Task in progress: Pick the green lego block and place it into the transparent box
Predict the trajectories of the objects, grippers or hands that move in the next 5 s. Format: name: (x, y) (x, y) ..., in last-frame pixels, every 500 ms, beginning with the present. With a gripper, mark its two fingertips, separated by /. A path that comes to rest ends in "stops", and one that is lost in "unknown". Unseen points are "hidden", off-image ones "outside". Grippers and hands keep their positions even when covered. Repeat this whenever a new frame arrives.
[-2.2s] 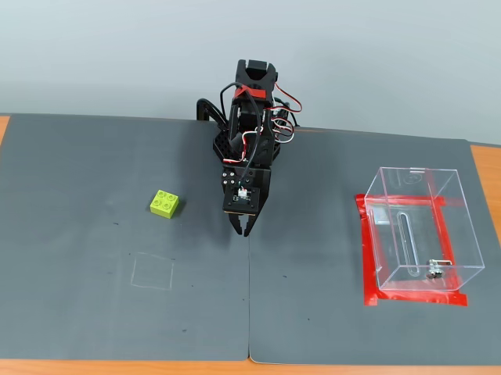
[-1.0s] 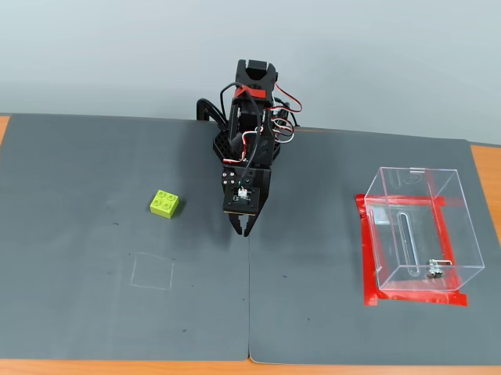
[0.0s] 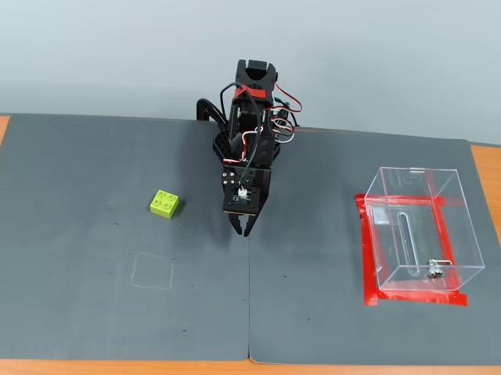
gripper: (242, 236)/(242, 235) (242, 236)/(242, 235) (243, 232)/(243, 232) (244, 226)/(244, 226) (219, 219)/(218, 219) (176, 179)/(176, 179) (166, 175)/(166, 175) (147, 173)/(147, 173) (148, 194)/(118, 180) (160, 211)/(123, 199) (174, 210)/(138, 201)

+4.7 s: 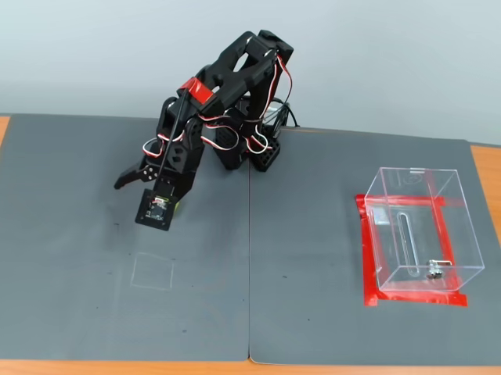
green lego block: (164, 204) (164, 204) (164, 204) (164, 204) (164, 204) (164, 204) (165, 204) (171, 206) (164, 208) (171, 220) (254, 227)
gripper: (163, 211)/(126, 200) (175, 211)/(139, 203) (176, 211)/(141, 203) (176, 214)/(141, 205) (175, 211)/(141, 201) (178, 212)/(143, 205) (178, 212)/(151, 207) (177, 212)/(165, 209) (175, 212)/(163, 209) (168, 225)/(154, 221) (248, 243)/(236, 245)

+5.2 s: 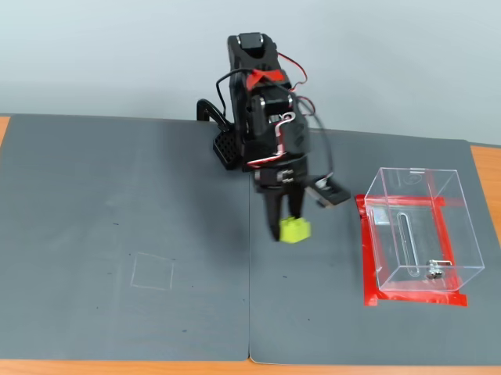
green lego block: (294, 230) (356, 196) (398, 168) (408, 186) (413, 217) (417, 248) (424, 251) (431, 248) stops
gripper: (291, 237)/(281, 241) (367, 200)/(363, 207) (395, 175)/(396, 181) (416, 184)/(418, 191) (428, 191)/(431, 199) (429, 191)/(434, 206) (428, 192)/(432, 204) (387, 194)/(387, 195) (326, 204)/(325, 204) (263, 230)/(262, 230) (246, 239)/(246, 239)

